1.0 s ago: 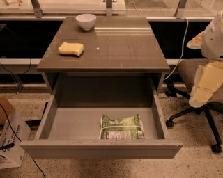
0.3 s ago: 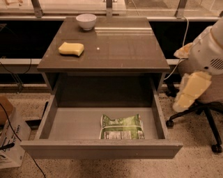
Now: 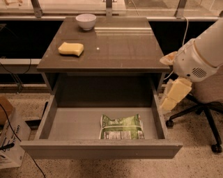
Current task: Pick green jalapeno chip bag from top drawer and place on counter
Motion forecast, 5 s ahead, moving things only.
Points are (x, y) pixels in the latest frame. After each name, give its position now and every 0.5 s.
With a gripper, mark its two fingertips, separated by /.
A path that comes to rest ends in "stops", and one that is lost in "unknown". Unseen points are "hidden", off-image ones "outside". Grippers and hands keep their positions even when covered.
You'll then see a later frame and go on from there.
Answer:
green jalapeno chip bag: (122, 129) (122, 129) (122, 129) (122, 129) (122, 129) (122, 129) (122, 129) (122, 129) (121, 129) (121, 124) (122, 109)
robot gripper: (162, 111)/(160, 61) (143, 115)/(142, 71) (130, 120)/(129, 83) (128, 122)/(129, 87) (127, 126)/(130, 93) (128, 130)/(132, 100) (128, 134)/(133, 107) (128, 134)/(132, 115) (128, 130)/(132, 121) (128, 124)/(131, 119) (130, 110)/(133, 104)

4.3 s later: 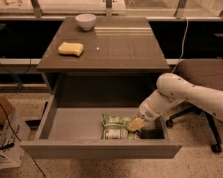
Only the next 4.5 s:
green jalapeno chip bag: (121, 129) (122, 114) (122, 99) (123, 83) (122, 64) (124, 49) (128, 45) (130, 43) (129, 44) (134, 41)
robot gripper: (128, 129)/(131, 124) (129, 115)/(132, 109) (131, 100)/(134, 95) (132, 83)/(134, 79) (131, 64)/(133, 59) (132, 48)/(134, 43) (135, 44)/(136, 40) (136, 42)/(137, 39) (135, 43)/(137, 40) (131, 50)/(134, 33)

